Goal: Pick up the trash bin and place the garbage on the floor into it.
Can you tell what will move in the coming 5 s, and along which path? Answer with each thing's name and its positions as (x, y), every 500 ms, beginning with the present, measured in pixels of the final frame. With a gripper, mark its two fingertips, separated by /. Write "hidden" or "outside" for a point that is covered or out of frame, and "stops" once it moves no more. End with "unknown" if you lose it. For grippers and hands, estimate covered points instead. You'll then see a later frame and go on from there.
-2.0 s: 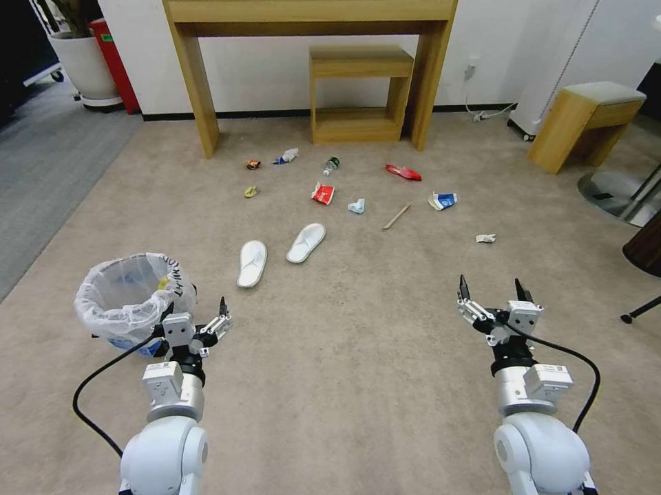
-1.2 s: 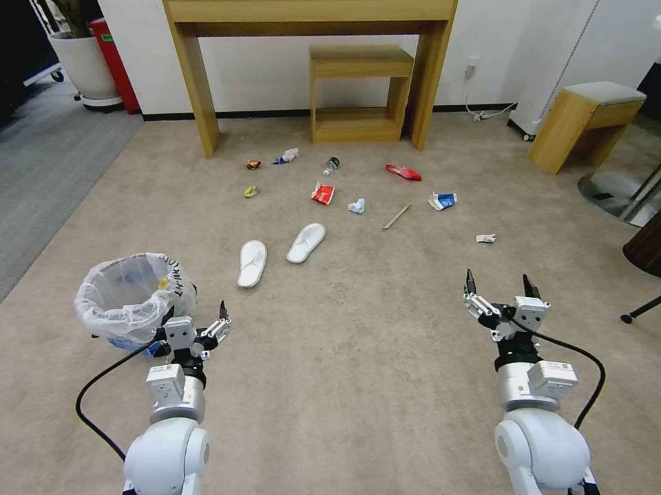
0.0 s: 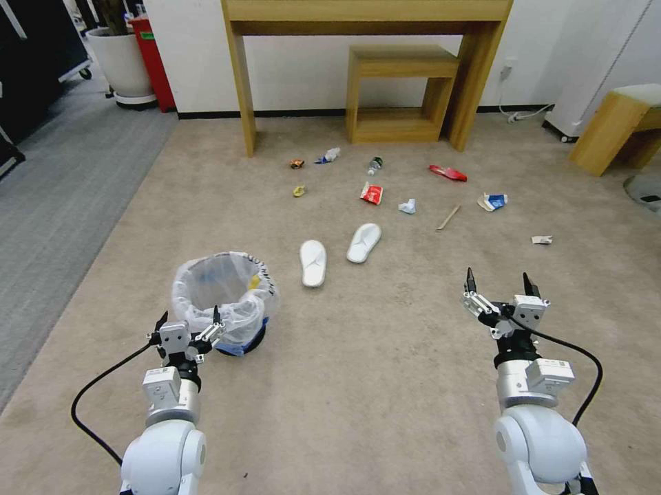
trash bin with white liner: (224, 302) (220, 303) (219, 308) (207, 355) (206, 359) (214, 357) (232, 356) (244, 356) stops
white slipper: (313, 263) (309, 264) (309, 267) (309, 296) (309, 298) (314, 297) (325, 296) (333, 296) stops
white slipper: (364, 242) (360, 242) (360, 245) (365, 270) (364, 272) (370, 271) (380, 271) (387, 271) stops

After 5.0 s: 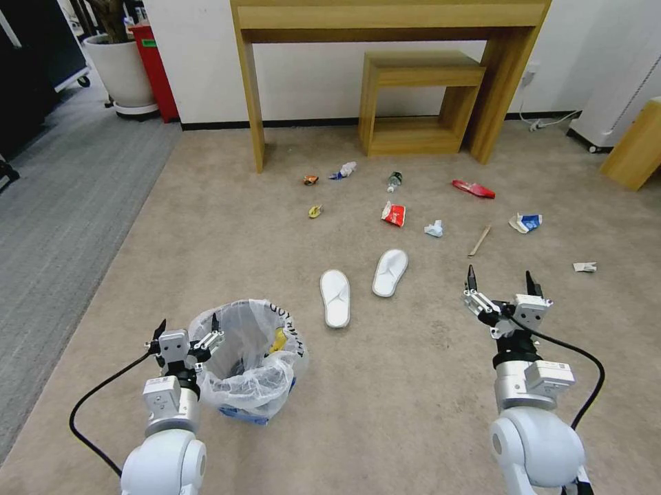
trash bin with white liner: (248, 359) (247, 364) (247, 364) (247, 364) (246, 365) (245, 367) (246, 371) (244, 376) stops
robot's left gripper: (167, 325)/(217, 318) (166, 329)/(216, 320) (175, 334)/(221, 326) (180, 349)/(222, 342) (177, 363)/(212, 359) (179, 370)/(209, 367) (193, 371)/(199, 370) (196, 364)/(198, 364) (195, 352)/(196, 352) stops

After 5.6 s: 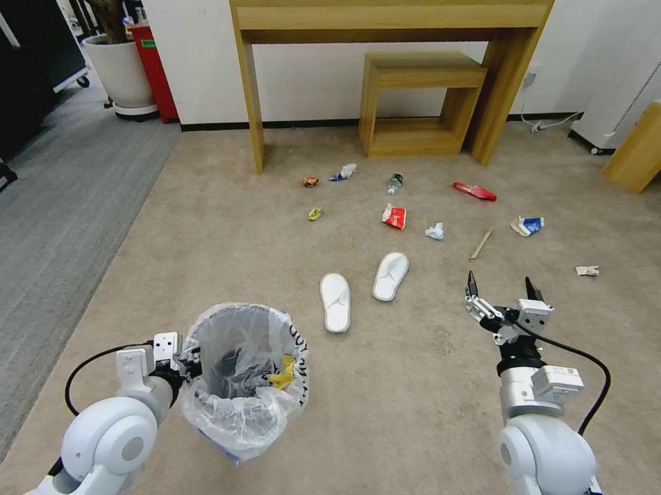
white slipper: (336, 302) (337, 313) (336, 326) (337, 344) (338, 364) (337, 368) stops
white slipper: (390, 276) (393, 286) (394, 297) (397, 312) (401, 328) (401, 331) stops
robot's right gripper: (527, 281)/(471, 274) (527, 281)/(470, 274) (528, 281)/(471, 275) (528, 282)/(471, 276) (527, 283)/(470, 276) (527, 282)/(471, 275) (494, 296)/(448, 285) (432, 339)/(394, 325) (400, 354)/(364, 346) (377, 354)/(344, 351) (374, 353)/(342, 352)

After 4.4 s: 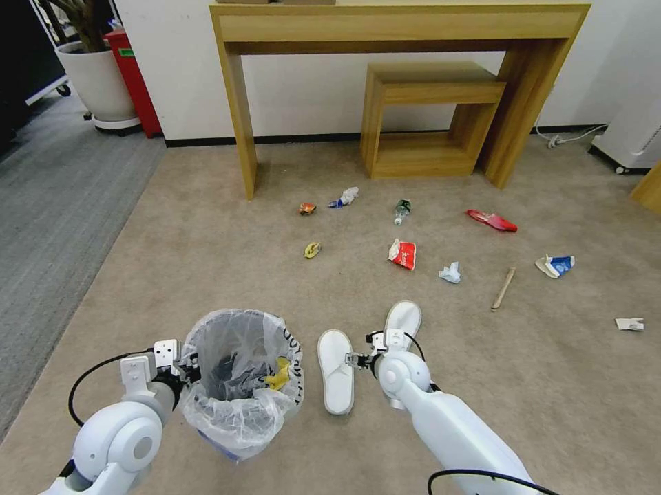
trash bin with white liner: (242, 382) (243, 379) (247, 377) (250, 375) (251, 373) (248, 372) (250, 372) (254, 372) (257, 368) stops
white slipper: (336, 371) (336, 371) (336, 371) (336, 371) (337, 368) (342, 354) (343, 295) (317, 244) (252, 249) (209, 285) (206, 308)
robot's left gripper: (196, 357)/(197, 357) (197, 355)/(198, 354) (200, 352)/(201, 352) (204, 352)/(205, 352) (205, 350)/(205, 350) (202, 349)/(202, 349) (201, 351)/(202, 351) (206, 349)/(207, 349) (209, 343)/(209, 343) stops
robot's right gripper: (382, 358)/(348, 354) (373, 352)/(341, 351) (367, 355)/(337, 357) (353, 358)/(337, 360) (344, 359)/(337, 360) (343, 349)/(343, 349) (368, 284)/(367, 284) (337, 233)/(336, 233) (253, 264)/(253, 264) (213, 282)/(213, 282) (221, 302)/(218, 308)

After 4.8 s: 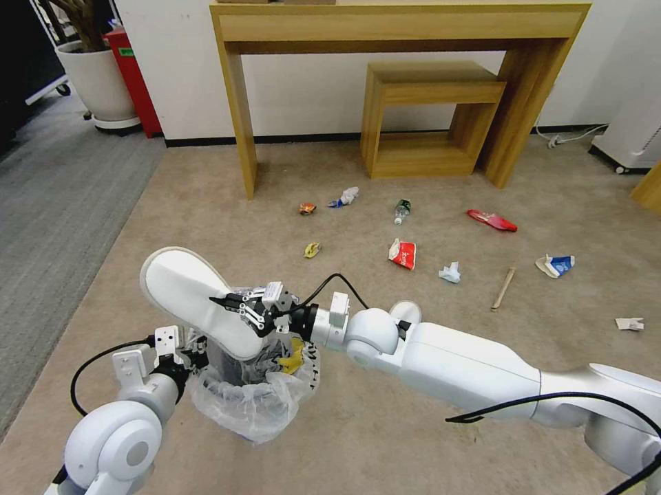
trash bin with white liner: (254, 364) (253, 365) (252, 365) (253, 365) (254, 364) (252, 364) (253, 367) (249, 372) (240, 374) stops
white slipper: (201, 302) (213, 316) (223, 328) (225, 328) (226, 327) (227, 329) (231, 332) (233, 336) (225, 337) (221, 341) (222, 344)
robot's left gripper: (205, 339)/(206, 339) (204, 341)/(205, 341) (199, 342)/(200, 342) (203, 342)/(203, 341) (204, 340)/(205, 340) (205, 342)/(206, 341) (207, 343)/(208, 343) (202, 348)/(203, 348) (194, 352)/(195, 352) (182, 352)/(183, 352) (185, 360)/(186, 360)
robot's right gripper: (216, 301)/(216, 301) (230, 292)/(219, 314) (242, 284)/(219, 330) (268, 300)/(239, 338) (258, 331)/(227, 370) (254, 337)/(220, 372) (252, 336)/(217, 370) (241, 341)/(203, 376) (252, 335)/(215, 370) (250, 338)/(212, 379) (280, 266)/(237, 292)

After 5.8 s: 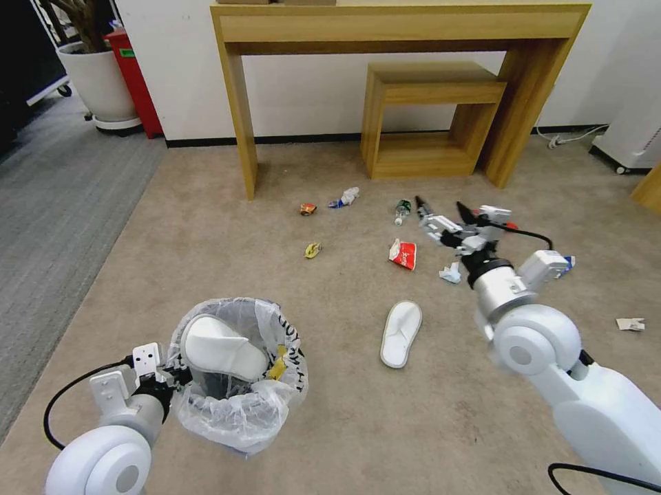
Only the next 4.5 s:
white slipper: (401, 334) (401, 334) (404, 348) (407, 362) (410, 373) stops
robot's right gripper: (466, 205)/(425, 198) (492, 222)/(450, 213) (489, 232)/(447, 223) (484, 234)/(442, 226) (477, 264)/(437, 251) (469, 328)/(430, 314) (463, 348)/(425, 336) (455, 360)/(419, 349) (433, 365)/(398, 355) (428, 363)/(397, 356)

